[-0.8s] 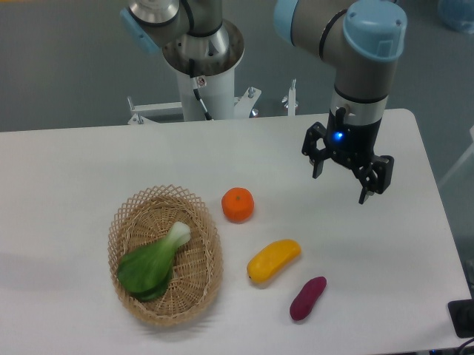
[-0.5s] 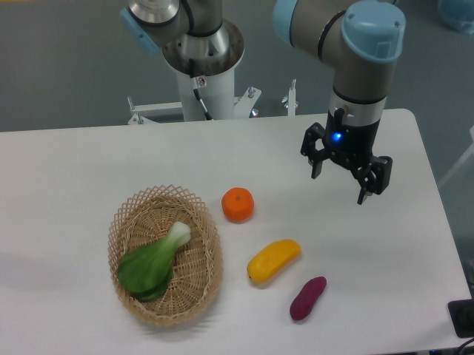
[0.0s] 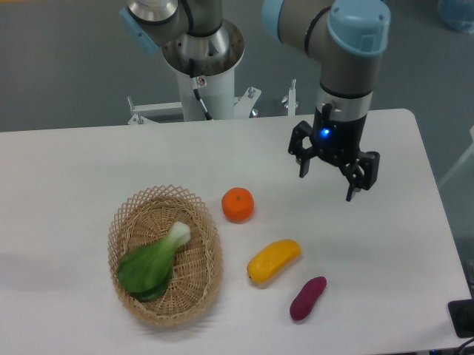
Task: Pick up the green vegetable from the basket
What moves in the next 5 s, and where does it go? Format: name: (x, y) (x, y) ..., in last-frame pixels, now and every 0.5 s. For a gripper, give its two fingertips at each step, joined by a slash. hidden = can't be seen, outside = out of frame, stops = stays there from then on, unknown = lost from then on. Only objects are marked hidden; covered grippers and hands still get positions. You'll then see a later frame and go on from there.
green bok choy: (151, 264) (151, 264) (151, 264) (151, 264) (151, 264) (151, 265) (152, 267) (155, 269) (180, 272) (217, 271) (274, 250)
gripper: (348, 198)/(305, 176) (298, 217)/(252, 200) (219, 233)/(179, 216) (195, 245)/(163, 224) (190, 246)/(162, 223) (191, 250)/(164, 228) (183, 246)/(171, 236) (184, 246)/(173, 238) (203, 246)/(191, 238) (248, 244)/(234, 238) (306, 222)/(291, 215)

